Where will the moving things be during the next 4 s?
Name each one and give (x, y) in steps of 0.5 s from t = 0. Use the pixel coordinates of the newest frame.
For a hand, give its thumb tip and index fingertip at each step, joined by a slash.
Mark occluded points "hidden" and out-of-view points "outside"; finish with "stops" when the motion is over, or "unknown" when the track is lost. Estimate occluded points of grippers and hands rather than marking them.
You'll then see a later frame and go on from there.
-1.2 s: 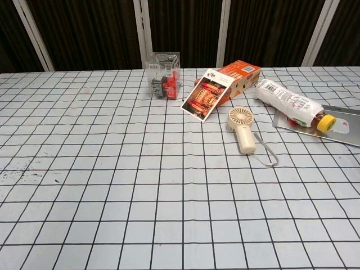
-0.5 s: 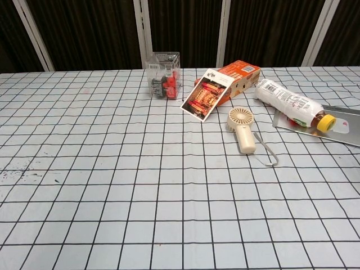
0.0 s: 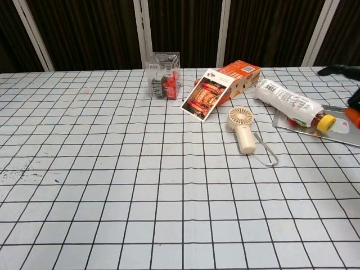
robot hand: (346, 110)/(318, 73) (285, 125)/(260, 101) (263, 141)/(242, 118) (260, 144)/(239, 121) (261, 145)/(240, 122) (264, 146)/(243, 123) (264, 150)/(243, 125) (265, 152)/(244, 126) (277, 117)/(254, 87)

